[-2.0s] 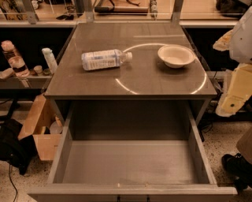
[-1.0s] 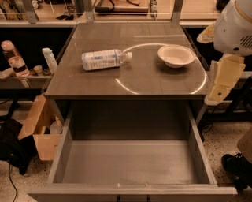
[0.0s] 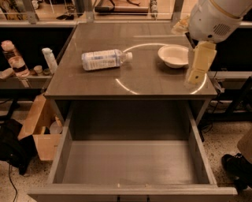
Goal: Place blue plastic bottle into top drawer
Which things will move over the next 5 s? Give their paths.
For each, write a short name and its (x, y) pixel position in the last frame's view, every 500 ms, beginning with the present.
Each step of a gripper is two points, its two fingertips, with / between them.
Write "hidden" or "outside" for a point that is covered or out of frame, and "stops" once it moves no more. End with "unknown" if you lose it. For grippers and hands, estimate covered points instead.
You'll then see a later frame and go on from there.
robot gripper: (191, 85)/(174, 31) (179, 78)/(163, 27) (166, 71)/(152, 23) (154, 67)/(142, 22) (143, 62)/(133, 21) (133, 58)/(125, 20) (129, 56)/(120, 17) (122, 56)/(111, 18) (113, 57)/(102, 21) (108, 60)/(98, 27) (110, 66)/(103, 36)

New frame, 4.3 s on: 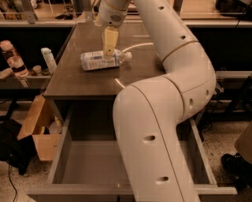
clear plastic bottle with blue label: (106, 60) (106, 60) (106, 60) (105, 60) (104, 60) (103, 58) (103, 57) (103, 55) (105, 52) (107, 50) (109, 53)
robot gripper: (108, 58)/(96, 24) (109, 64)/(102, 33) (111, 71)/(107, 42) (112, 74)/(110, 48) (109, 73)/(108, 49) (109, 70)/(109, 52) (109, 69)/(109, 53) (110, 67)/(110, 51) (112, 64)/(111, 48) (115, 63)/(114, 46) (117, 67)/(116, 49)

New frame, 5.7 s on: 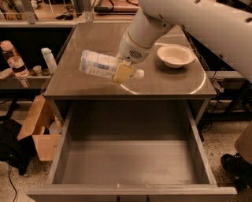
clear plastic bottle with blue label: (109, 67) (111, 86) (113, 98) (116, 108) (115, 109) (116, 110) (121, 115) (128, 126) (130, 133) (131, 139) (132, 144)
robot gripper: (117, 82)/(119, 64) (117, 102)/(120, 84) (118, 116)/(122, 97) (120, 126)/(125, 108) (120, 128)/(125, 110) (120, 128)/(125, 110) (124, 133)/(130, 116) (131, 143)/(136, 128) (133, 149)/(138, 135) (132, 154)/(138, 140) (132, 159)/(138, 145)

